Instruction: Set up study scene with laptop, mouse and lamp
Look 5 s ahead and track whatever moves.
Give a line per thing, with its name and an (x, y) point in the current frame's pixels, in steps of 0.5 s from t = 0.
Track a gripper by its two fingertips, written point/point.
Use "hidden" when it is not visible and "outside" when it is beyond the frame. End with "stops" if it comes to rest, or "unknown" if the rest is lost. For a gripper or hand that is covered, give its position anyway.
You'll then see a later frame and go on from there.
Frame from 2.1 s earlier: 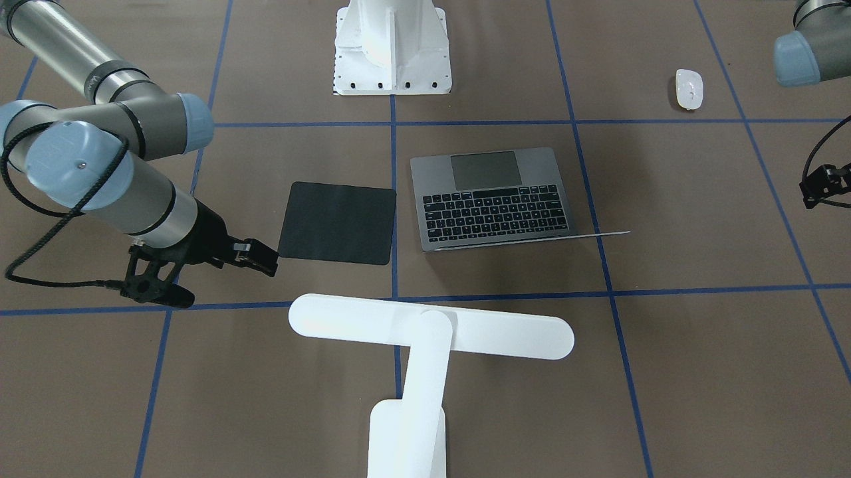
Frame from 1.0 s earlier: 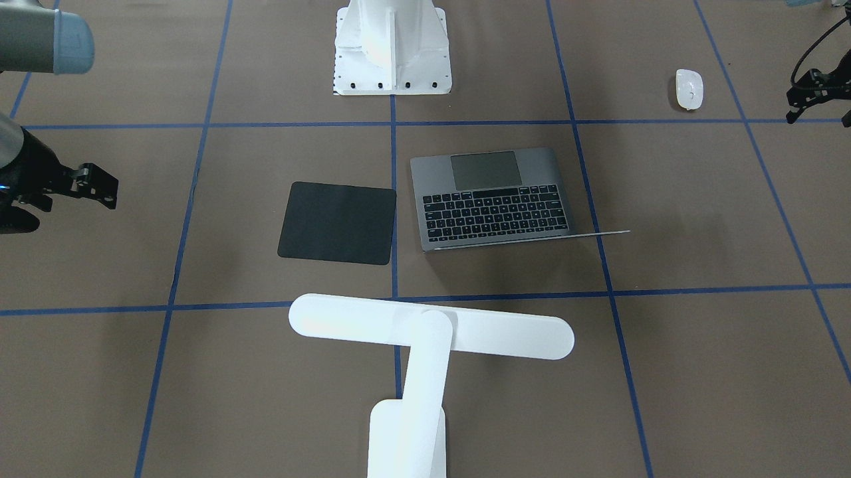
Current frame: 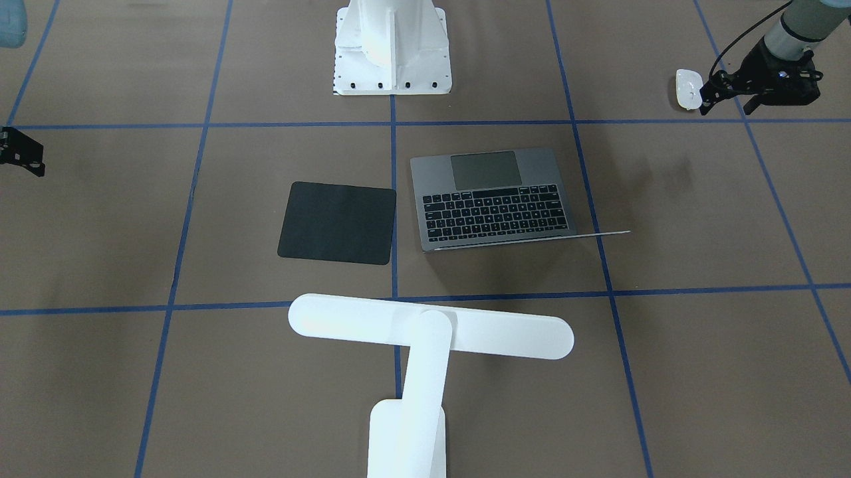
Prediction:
robot's left gripper: (746, 111)/(705, 111) (730, 100)/(689, 100) (716, 90)/(677, 89) (714, 83)/(675, 81) (718, 81)/(679, 78) (716, 88)/(677, 84) (713, 89)/(675, 84) (710, 86)/(673, 82) (704, 85)/(674, 81) (700, 84)/(674, 80) (696, 81)/(671, 76)

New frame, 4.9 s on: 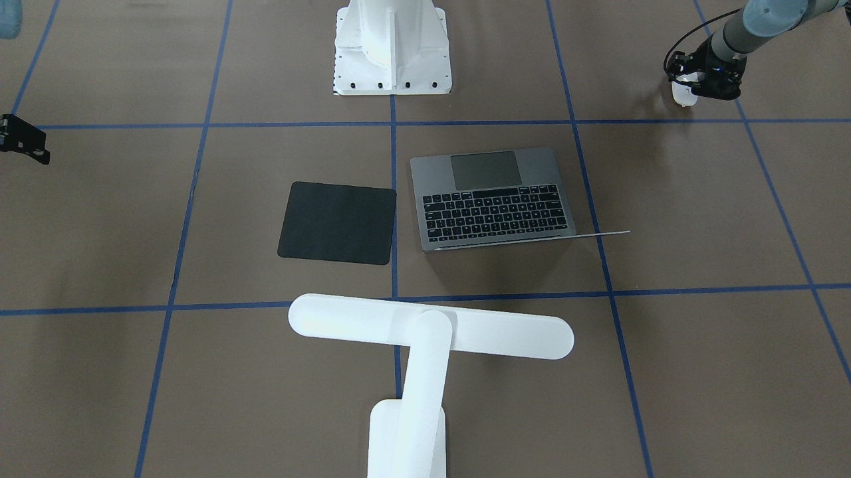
white computer mouse: (683, 86) (674, 95) (664, 104) (654, 113) (629, 124) (603, 135) (577, 146) (526, 144) (474, 141) (420, 144) (363, 167)
robot's left gripper: (697, 81)/(672, 77) (678, 82)/(654, 78) (665, 90)/(641, 85) (666, 108)/(641, 105) (650, 124)/(624, 122) (643, 141)/(614, 140) (594, 140)/(565, 140) (519, 122)/(490, 122) (468, 126)/(439, 128) (419, 137)/(388, 140) (373, 159)/(343, 163)

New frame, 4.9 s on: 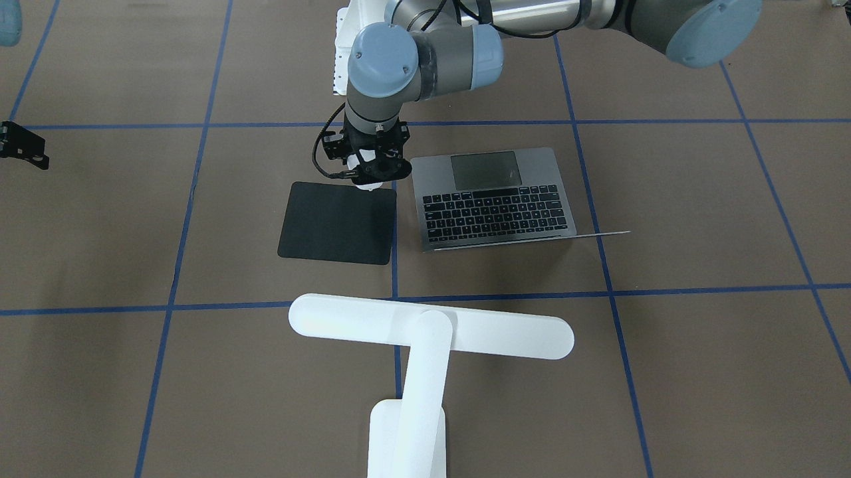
white computer mouse: (364, 165) (358, 184) (351, 203) (349, 209) (348, 211) (347, 213) (345, 215) stops
robot's left gripper: (378, 154)/(347, 158) (361, 183)/(330, 188) (363, 196)/(333, 201) (362, 203)/(333, 208) (359, 204)/(330, 209) (363, 201)/(321, 208) (360, 197)/(315, 203) (388, 176)/(342, 181) (461, 146)/(414, 146) (579, 144)/(530, 140) (762, 180)/(706, 175)
robot's right gripper: (45, 164)/outside (45, 164)/outside (45, 164)/outside (45, 164)/outside (45, 165)/outside (45, 165)/outside (43, 166)/outside (20, 164)/outside (6, 166)/outside outside outside

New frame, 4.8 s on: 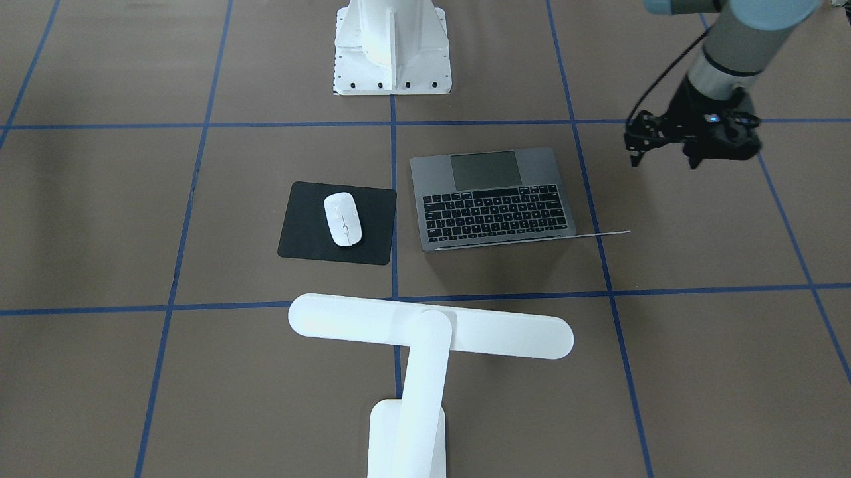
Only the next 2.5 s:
robot's left gripper: (682, 164)/(629, 161) outside/(812, 186) outside outside outside outside

